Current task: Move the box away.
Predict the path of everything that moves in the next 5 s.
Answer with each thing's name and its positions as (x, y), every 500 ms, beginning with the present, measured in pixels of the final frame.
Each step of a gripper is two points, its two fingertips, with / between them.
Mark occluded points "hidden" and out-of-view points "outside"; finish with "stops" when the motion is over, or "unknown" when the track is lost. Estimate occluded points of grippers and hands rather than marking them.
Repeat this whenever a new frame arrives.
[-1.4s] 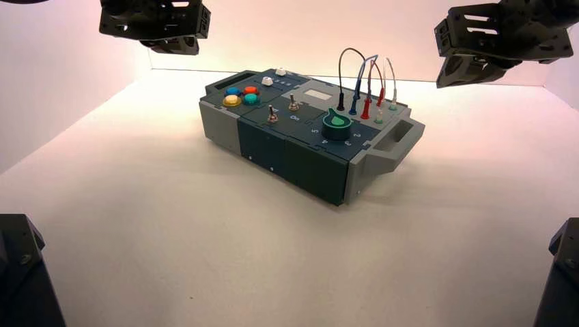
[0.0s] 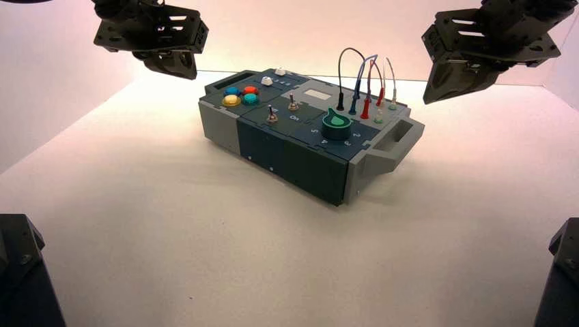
control box with buttons and wires: (307, 131) (307, 131) (307, 131) (307, 131) (309, 127) (311, 123) (313, 119) (311, 118) (310, 117) (308, 115) (306, 111)
robot's left gripper: (193, 74)/(193, 74) (200, 96)/(200, 96) (207, 107)/(207, 107) (206, 112)/(206, 112) (211, 107)/(211, 107) (214, 100)/(214, 100) (216, 94)/(217, 94) (217, 95)/(217, 95) (218, 93)/(218, 93) (221, 90)/(221, 90) (221, 90)/(221, 90)
robot's right gripper: (433, 97)/(433, 97) (431, 103)/(431, 103) (414, 116)/(415, 116) (404, 127)/(405, 127) (400, 124)/(401, 124) (405, 119)/(405, 119) (398, 97)/(398, 97) (403, 104)/(403, 104) (403, 115)/(403, 114) (395, 107)/(395, 107) (394, 102)/(394, 102)

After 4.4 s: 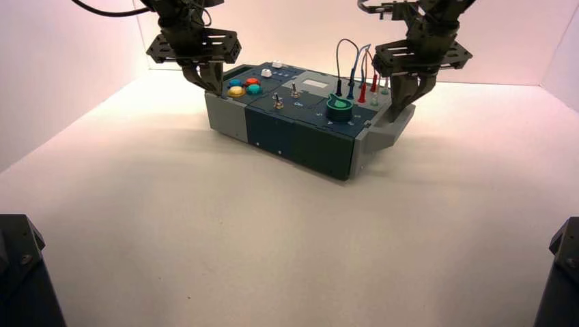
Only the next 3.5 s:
control box with buttons and wires: (308, 116) (306, 111) (304, 107) stops
robot's left gripper: (221, 90)/(221, 90) (221, 90)/(221, 90) (221, 90)/(221, 90) (221, 90)/(221, 90) (221, 88)/(221, 88) (219, 79)/(219, 79) (212, 57)/(212, 58) (202, 49)/(202, 49)
robot's right gripper: (395, 109)/(396, 109) (394, 104)/(394, 104) (391, 94)/(392, 94) (393, 87)/(393, 87) (400, 92)/(400, 92) (419, 62)/(419, 62) (443, 35)/(444, 35) (445, 42)/(445, 42)

